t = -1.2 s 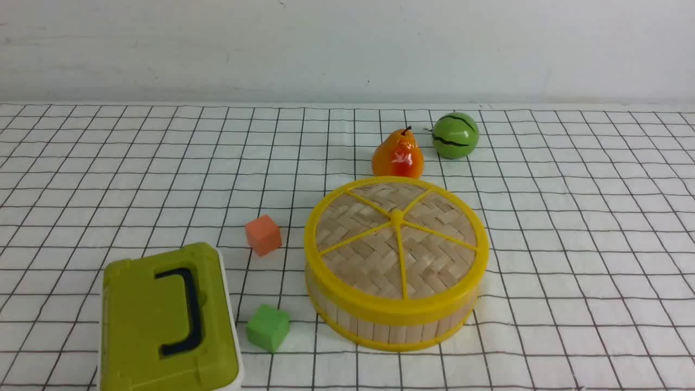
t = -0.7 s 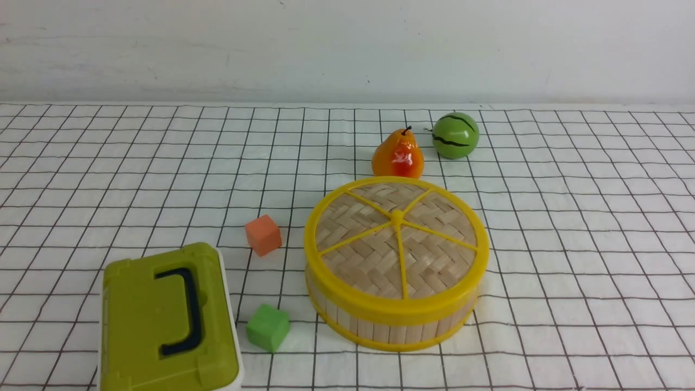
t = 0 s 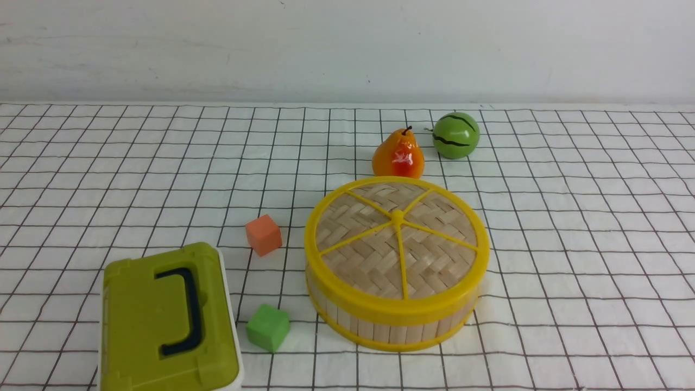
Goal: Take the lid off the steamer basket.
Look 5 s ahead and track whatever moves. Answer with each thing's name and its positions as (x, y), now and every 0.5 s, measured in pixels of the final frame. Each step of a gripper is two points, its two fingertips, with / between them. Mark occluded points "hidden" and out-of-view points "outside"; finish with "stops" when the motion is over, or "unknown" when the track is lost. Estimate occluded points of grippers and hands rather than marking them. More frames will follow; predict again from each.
yellow-rimmed woven steamer lid: (396, 245) (396, 245) (396, 245) (396, 245) (396, 245) (396, 245) (396, 245) (412, 218) (551, 165) (641, 220) (604, 268)
robot's right gripper: outside outside outside outside (570, 242)/(571, 241) (410, 215)/(430, 202) (373, 230)/(394, 218) (388, 206)/(396, 202) (515, 96)/(526, 89) (649, 201)/(661, 199) (582, 235)/(592, 234)

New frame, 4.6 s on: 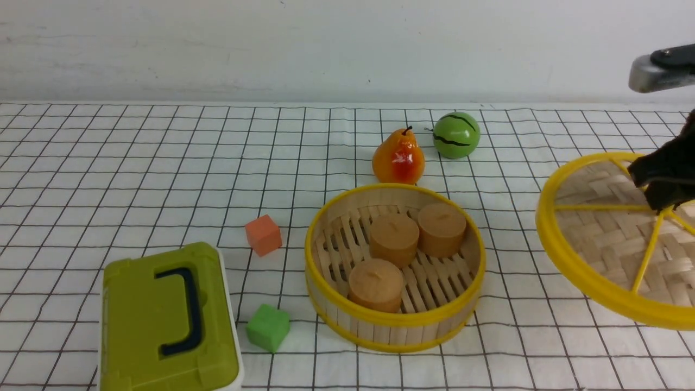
yellow-rimmed woven steamer lid: (654, 239) (592, 276) (586, 277) stops
robot's right gripper: (637, 202)/(649, 201) (577, 245)/(587, 245) (575, 218)/(602, 218) outside outside outside outside outside outside stops

